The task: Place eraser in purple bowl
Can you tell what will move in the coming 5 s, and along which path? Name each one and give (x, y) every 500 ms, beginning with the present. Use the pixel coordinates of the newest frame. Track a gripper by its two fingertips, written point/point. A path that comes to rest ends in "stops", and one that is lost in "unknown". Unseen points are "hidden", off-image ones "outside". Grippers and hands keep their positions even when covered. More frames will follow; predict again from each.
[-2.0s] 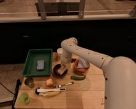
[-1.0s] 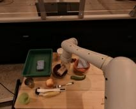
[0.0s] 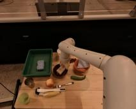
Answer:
robot's right gripper: (63, 68)/(62, 67) (65, 70)/(58, 65) (66, 72)/(55, 65) (66, 72)/(55, 65) (67, 71)/(56, 64) stops

